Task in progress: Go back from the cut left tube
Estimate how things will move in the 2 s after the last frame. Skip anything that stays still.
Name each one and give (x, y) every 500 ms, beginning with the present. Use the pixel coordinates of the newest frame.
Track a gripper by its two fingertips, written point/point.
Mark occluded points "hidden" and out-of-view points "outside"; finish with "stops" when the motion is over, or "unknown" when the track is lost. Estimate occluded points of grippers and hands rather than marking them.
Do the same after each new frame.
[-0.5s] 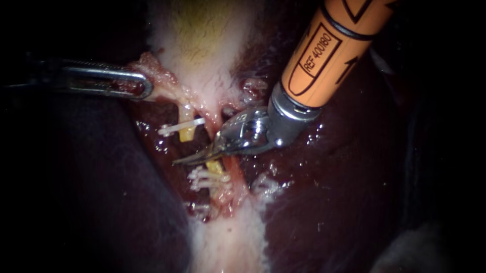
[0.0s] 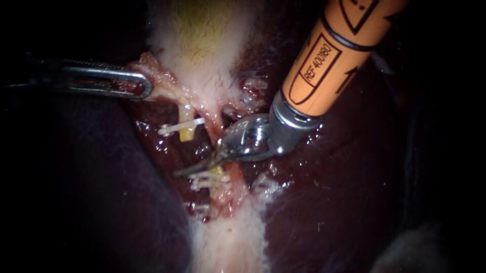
left gripper: (151, 85)/(150, 91) (150, 84)/(149, 90) (149, 83)/(148, 89) (149, 83)/(148, 89) (161, 81)/(160, 87)
right gripper: (175, 173)/(175, 175) (178, 165)/(181, 196) (247, 150)/(251, 193) (303, 138)/(306, 183) (313, 136)/(316, 180)

